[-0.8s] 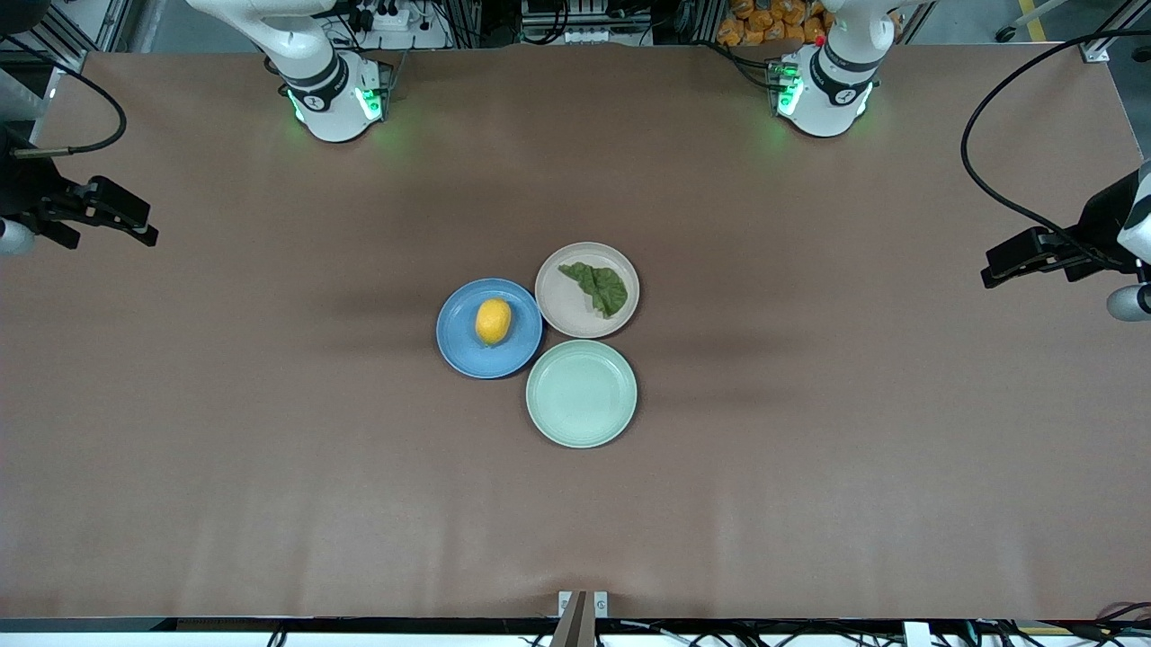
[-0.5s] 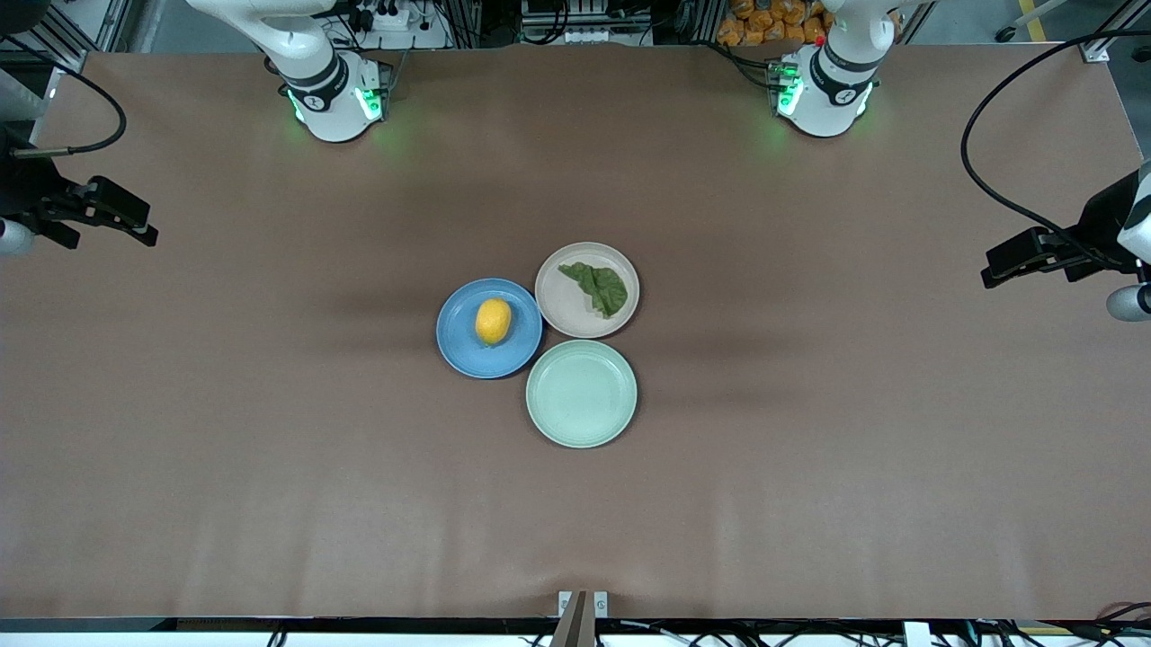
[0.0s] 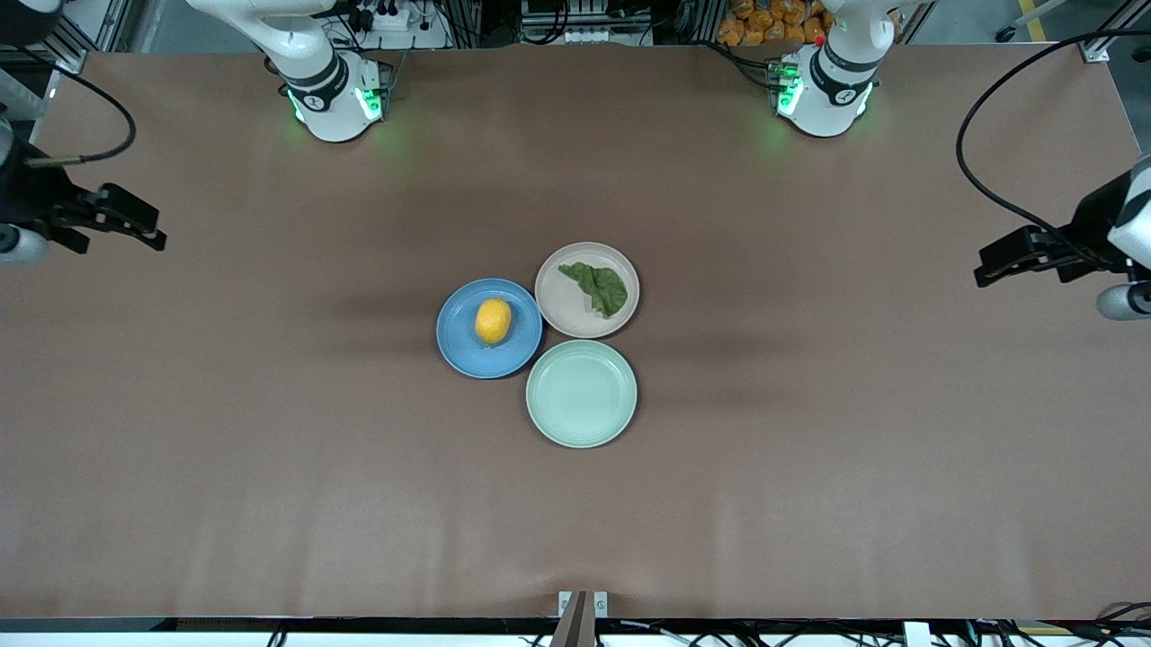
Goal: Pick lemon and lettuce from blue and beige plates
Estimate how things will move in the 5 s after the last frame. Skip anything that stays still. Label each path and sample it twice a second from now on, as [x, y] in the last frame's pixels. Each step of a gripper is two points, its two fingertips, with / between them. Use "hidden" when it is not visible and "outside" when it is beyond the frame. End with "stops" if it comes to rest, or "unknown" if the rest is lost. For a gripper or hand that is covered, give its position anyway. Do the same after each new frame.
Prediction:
yellow lemon: [493, 322] [493, 322] [493, 322] [493, 322] [493, 322] [493, 322] [488, 322] [428, 333] [313, 350] [282, 379] [285, 384]
robot's left gripper: [977, 281]/[1055, 276] [897, 271]/[969, 275] [736, 267]/[799, 272] [650, 275]/[705, 275] [600, 277]/[650, 274] [571, 272]/[617, 269] [570, 273]/[615, 270] [569, 273]/[613, 270] [584, 277]/[603, 276] [597, 286]/[598, 286] [636, 294]/[637, 294]
robot's right gripper: [93, 248]/[163, 245] [199, 301]/[263, 301] [318, 329]/[374, 336] [400, 326]/[451, 337] [458, 329]/[503, 341] [470, 324]/[514, 337] [475, 326]/[504, 331] [418, 338]/[451, 343] [297, 356]/[331, 355] [270, 389]/[301, 388] [284, 400]/[313, 397]

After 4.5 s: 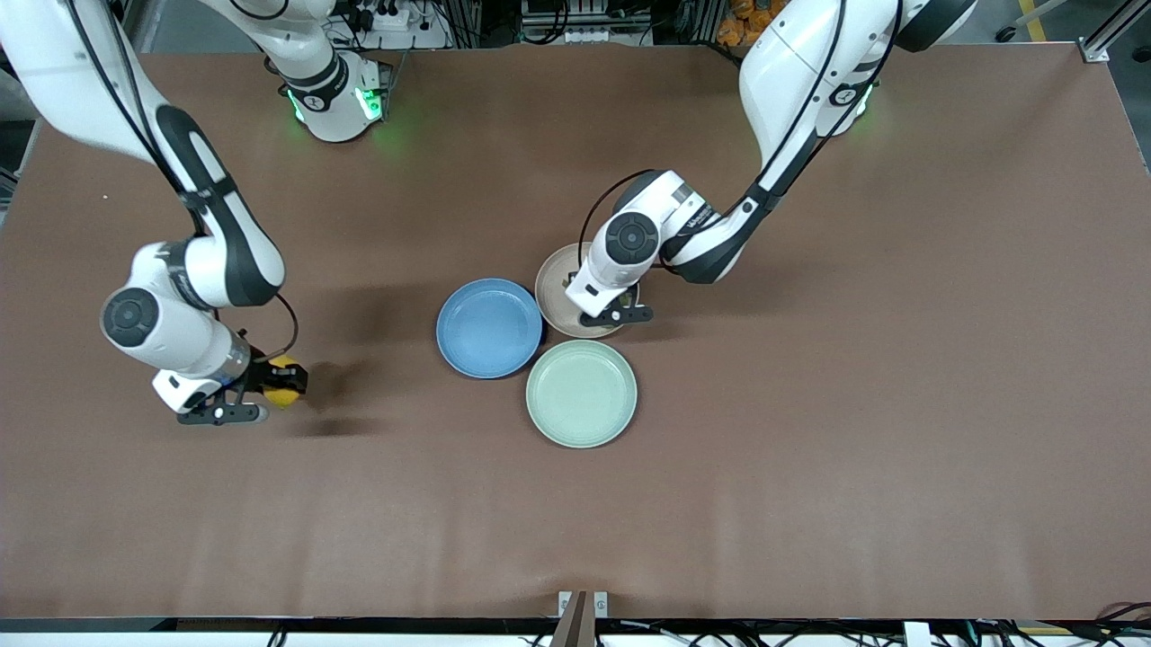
robot's left gripper: [598, 287]/[598, 287] [641, 295]/[642, 295] [740, 328]/[741, 328] [845, 357]/[846, 356] [834, 361]/[837, 360] [833, 380]/[869, 369] [883, 393]/[936, 381] [929, 368]/[993, 357] [988, 312]/[1062, 299] [1019, 272]/[1094, 258] [1011, 266]/[1086, 252]
robot's right gripper: [272, 392]/[303, 390] [284, 400]/[313, 398] [240, 410]/[290, 408] [177, 377]/[238, 375] [131, 348]/[202, 346] [115, 326]/[190, 324] [108, 312]/[183, 309] [89, 280]/[163, 278] [75, 249]/[151, 248] stops

